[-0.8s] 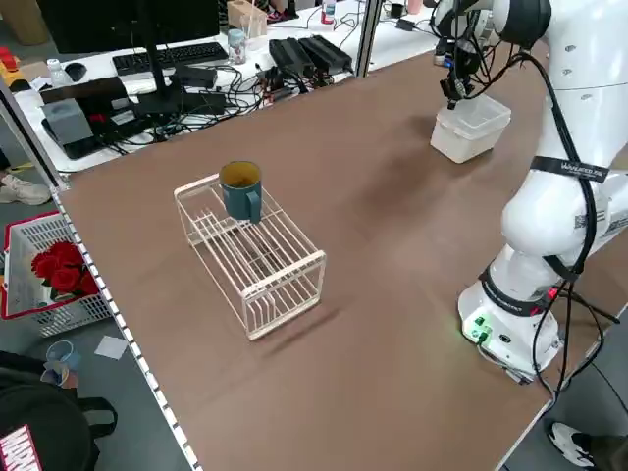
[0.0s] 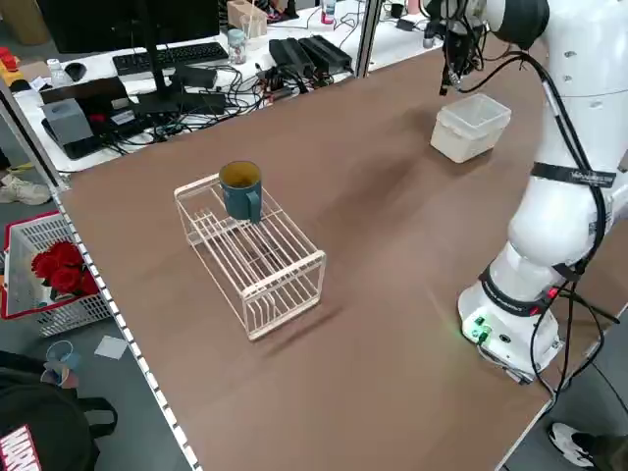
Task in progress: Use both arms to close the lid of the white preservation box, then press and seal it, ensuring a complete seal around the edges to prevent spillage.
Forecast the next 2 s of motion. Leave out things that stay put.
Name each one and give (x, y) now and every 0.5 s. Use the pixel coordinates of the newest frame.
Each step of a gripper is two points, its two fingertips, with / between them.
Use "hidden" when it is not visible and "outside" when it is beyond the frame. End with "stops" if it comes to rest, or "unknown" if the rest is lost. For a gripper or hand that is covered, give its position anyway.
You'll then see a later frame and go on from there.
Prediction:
black robot gripper: (442, 95)/(446, 93) (418, 74)/(422, 72) (395, 53)/(399, 51) outside outside

